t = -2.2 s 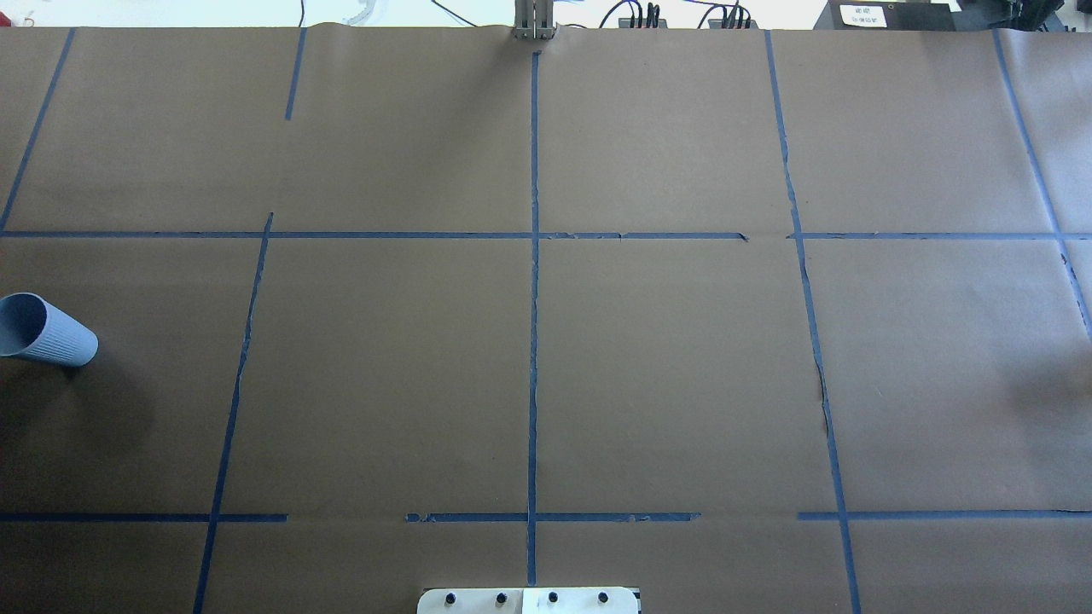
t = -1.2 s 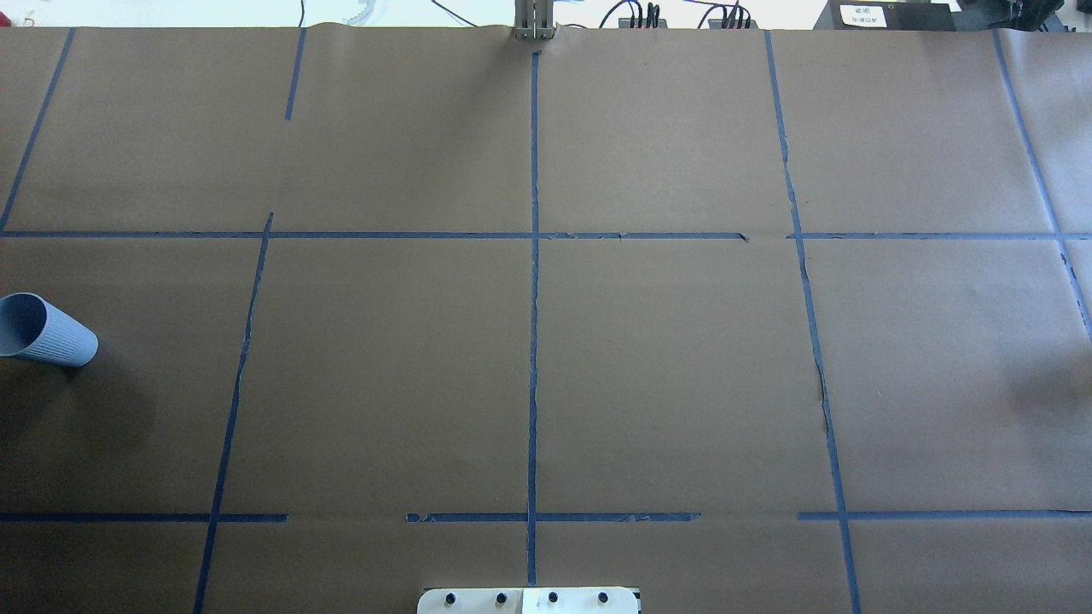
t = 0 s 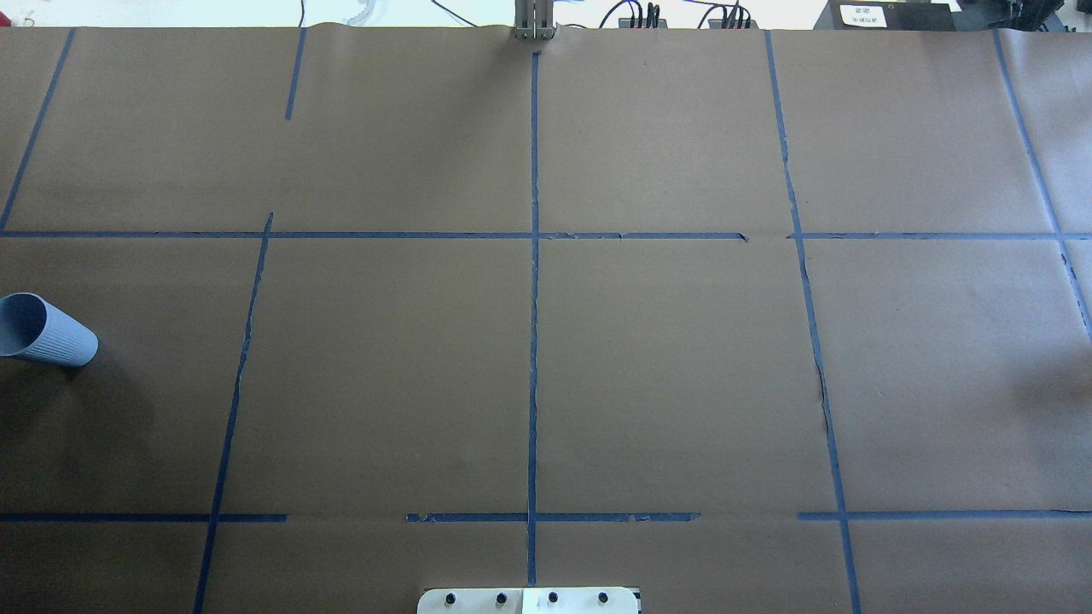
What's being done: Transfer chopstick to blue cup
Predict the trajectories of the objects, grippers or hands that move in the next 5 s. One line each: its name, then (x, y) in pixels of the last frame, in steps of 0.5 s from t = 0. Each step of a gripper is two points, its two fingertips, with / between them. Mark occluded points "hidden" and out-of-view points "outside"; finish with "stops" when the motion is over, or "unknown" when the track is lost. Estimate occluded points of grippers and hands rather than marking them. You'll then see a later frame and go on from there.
blue ribbed cup: (46, 331) (46, 331) (45, 331) (42, 335) (182, 291) (344, 267) (493, 292) (528, 302) stops
robot's left gripper: outside outside outside/(14, 333) outside/(4, 337) (83, 276)/(87, 275) (320, 273)/(324, 272) (476, 298)/(480, 297) (499, 309)/(503, 308) (497, 318)/(508, 316) (483, 292)/(538, 275) (403, 215)/(469, 188)

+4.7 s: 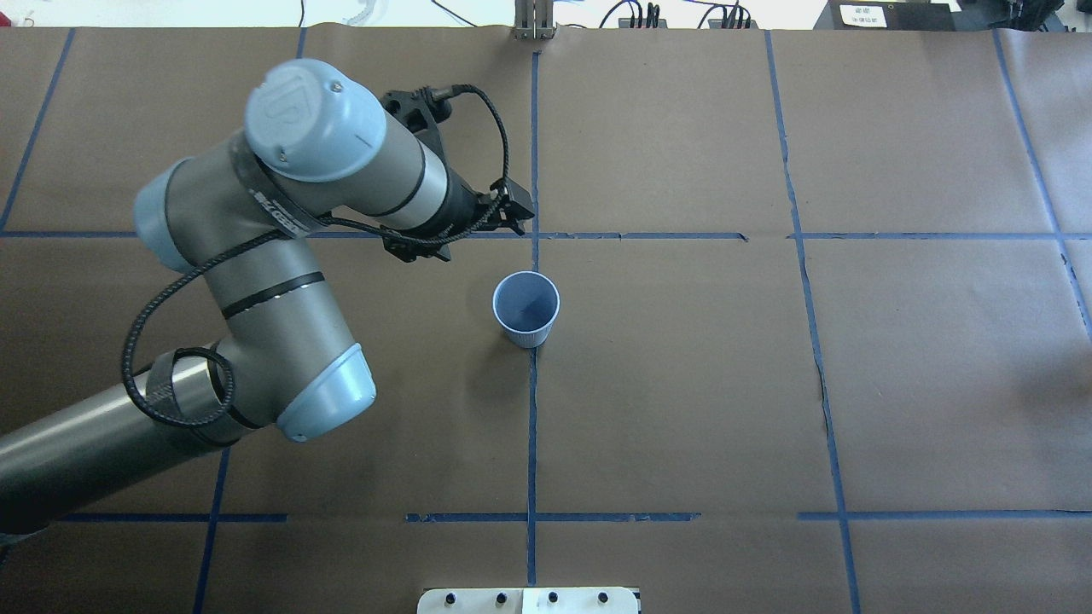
robot's left gripper: (448, 252)/(515, 228) (388, 201)/(453, 173) (367, 194)/(432, 165) (360, 197)/(425, 167) (361, 200)/(426, 170) (362, 201)/(426, 172) (358, 202)/(422, 172) (352, 205)/(416, 176) (352, 201)/(416, 173) (353, 193)/(418, 164) (354, 189)/(419, 160)

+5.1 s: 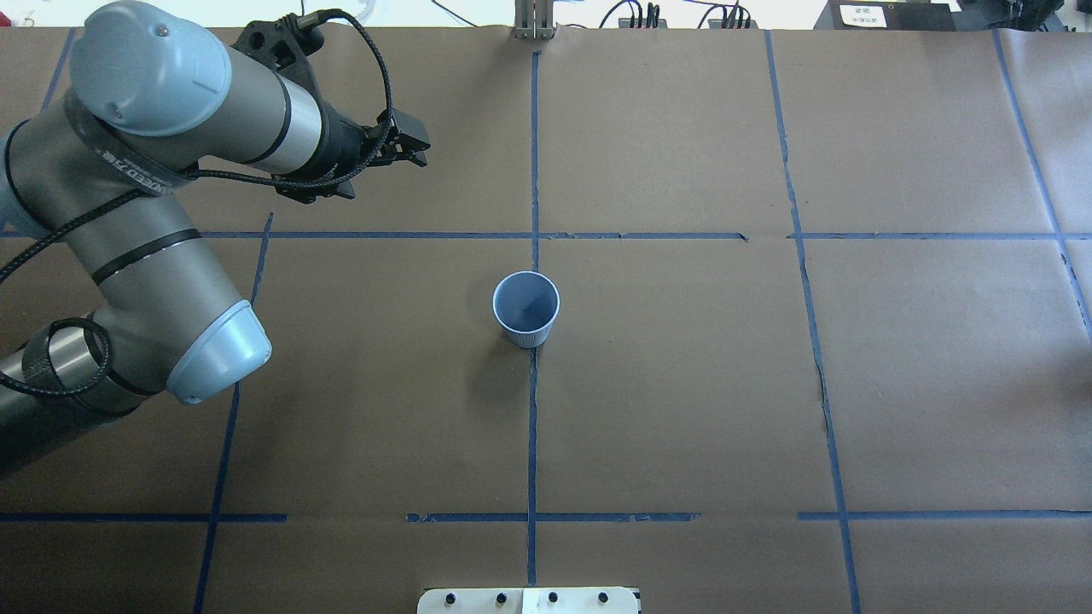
pink chopstick: hidden hidden hidden hidden hidden hidden (712, 241) (631, 258) (576, 274) (549, 298) (534, 331)
robot's left gripper: (354, 189)/(420, 159) (355, 187)/(421, 158) (345, 192)/(412, 162) (343, 195)/(409, 165) (343, 198)/(409, 168) (343, 198)/(409, 168) (341, 197)/(407, 168) (335, 194)/(401, 165) (332, 195)/(398, 166) (329, 200)/(394, 172) (251, 176)/(319, 164)
robot's right gripper: outside outside outside outside outside outside (848, 219)/(854, 222) (634, 258)/(642, 260) (588, 275)/(596, 277) (558, 295)/(568, 297) (608, 238)/(667, 254)

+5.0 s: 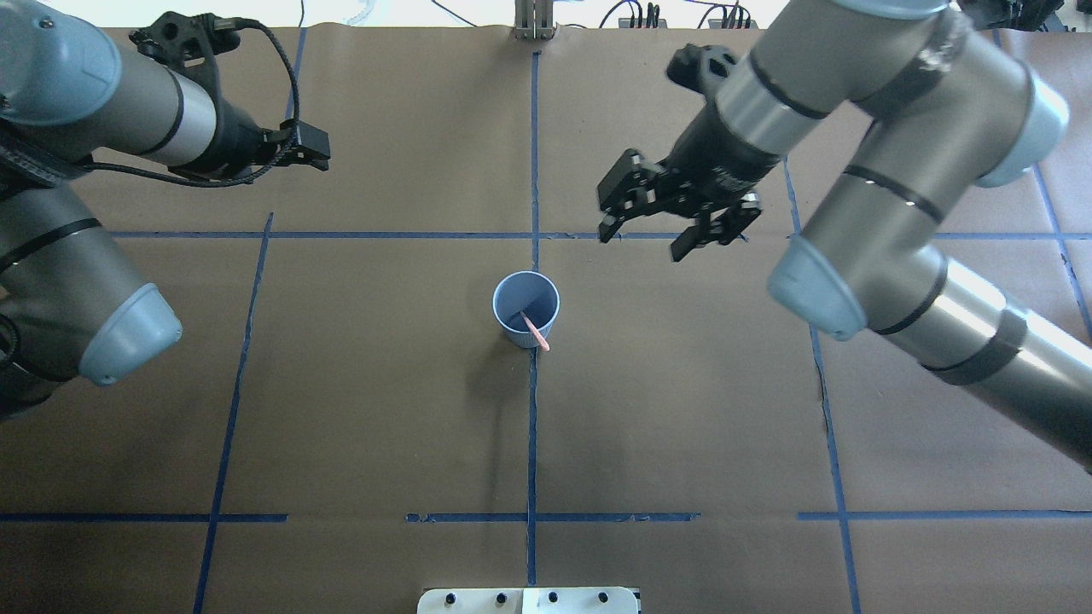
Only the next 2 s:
robot's left gripper: (253, 176)/(322, 164) (59, 150)/(131, 167) outside outside outside
robot's right gripper: (605, 240)/(664, 255) (856, 164)/(920, 175) outside outside outside

